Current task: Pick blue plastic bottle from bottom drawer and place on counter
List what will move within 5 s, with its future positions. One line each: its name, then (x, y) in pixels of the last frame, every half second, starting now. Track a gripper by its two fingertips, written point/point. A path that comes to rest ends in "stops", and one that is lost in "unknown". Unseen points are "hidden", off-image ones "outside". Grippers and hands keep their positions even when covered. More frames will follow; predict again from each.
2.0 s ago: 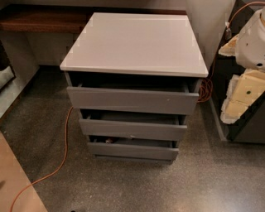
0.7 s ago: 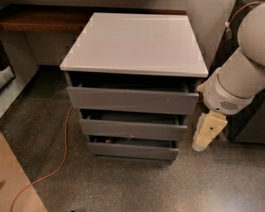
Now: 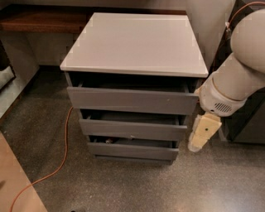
robot gripper: (194, 92)/(193, 149) (187, 103)/(183, 154) (179, 113)/(174, 161) (172, 120)/(167, 165) (164, 126)/(162, 170) (154, 136)/(155, 178) (147, 143)/(148, 184) (145, 145)/(145, 185) (145, 146)/(143, 184) (146, 147)/(142, 184) (145, 147)/(141, 183)

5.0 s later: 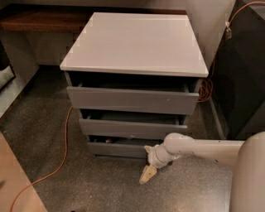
robot gripper: (145, 147)/(141, 183) (144, 147)/(142, 181) (145, 147)/(143, 180) (146, 146)/(144, 179) (147, 145)/(145, 178) (147, 144)/(146, 177) (148, 143)/(145, 174) (149, 140)/(145, 169) (150, 140)/(144, 165) (148, 143)/(144, 159) (145, 147)/(145, 154)

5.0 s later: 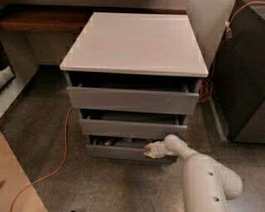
gray bottom drawer: (132, 146) (132, 150) (132, 154) (132, 155) (132, 157) (132, 159) (132, 162) (132, 163) (132, 163) stops
blue plastic bottle: (130, 132) (130, 137) (129, 142) (129, 143) (129, 145) (129, 148) (129, 151) (129, 152) (129, 152) (129, 153) (129, 155)
orange soda can: (111, 140) (110, 145) (109, 150) (109, 151) (108, 153) (106, 156) (106, 160) (105, 161) (105, 161) (105, 163) (105, 164)
white bowl: (152, 134) (152, 139) (152, 144) (152, 145) (152, 147) (152, 150) (152, 154) (152, 155) (152, 155) (152, 157) (152, 158)
robot gripper: (145, 147)/(145, 154) (145, 153)/(144, 160) (145, 160)/(144, 166) (145, 161)/(144, 167) (144, 164)/(143, 170) (144, 167)/(143, 175) (143, 171)/(142, 179) (143, 173)/(142, 180) (143, 174)/(142, 181) (142, 175)/(142, 181) (141, 177)/(141, 182)

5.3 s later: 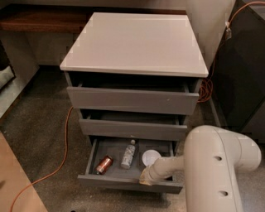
robot gripper: (140, 178)/(140, 182) (138, 160)/(140, 187) (136, 151)/(140, 186) (130, 150)/(142, 183) (128, 151)/(144, 183) (125, 152)/(143, 181) (121, 153)/(143, 177) (117, 154)/(143, 172) (115, 156)/(140, 168) (113, 156)/(140, 166) (112, 155)/(140, 164)

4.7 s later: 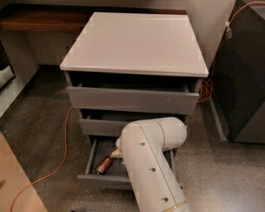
blue plastic bottle: (129, 155) hidden hidden hidden hidden hidden (120, 161) (120, 164) (122, 164) (121, 162) (120, 160)
robot gripper: (112, 156)/(140, 166) (112, 155)/(141, 164) (112, 155)/(140, 163) (117, 158)/(133, 162) (120, 158)/(131, 161) (117, 161)/(128, 164) (111, 164)/(123, 170) (110, 167)/(123, 174) (113, 168)/(126, 175) (112, 166)/(126, 174) (111, 165)/(126, 172)

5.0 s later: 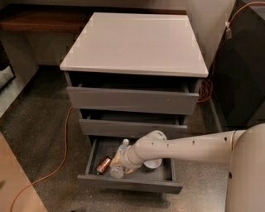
blue plastic bottle: (120, 160) (121, 159) (122, 154) (124, 145) (126, 136) (129, 128) (131, 121) (134, 115) (134, 107) (133, 98) (133, 85)
robot gripper: (111, 165)/(126, 172) (111, 164)/(126, 171) (113, 159)/(125, 166) (115, 151)/(126, 157) (117, 142)/(126, 148) (120, 135)/(128, 141) (123, 128)/(131, 133) (125, 123)/(134, 128) (126, 115)/(135, 120) (125, 105)/(134, 111) (125, 94)/(135, 99)

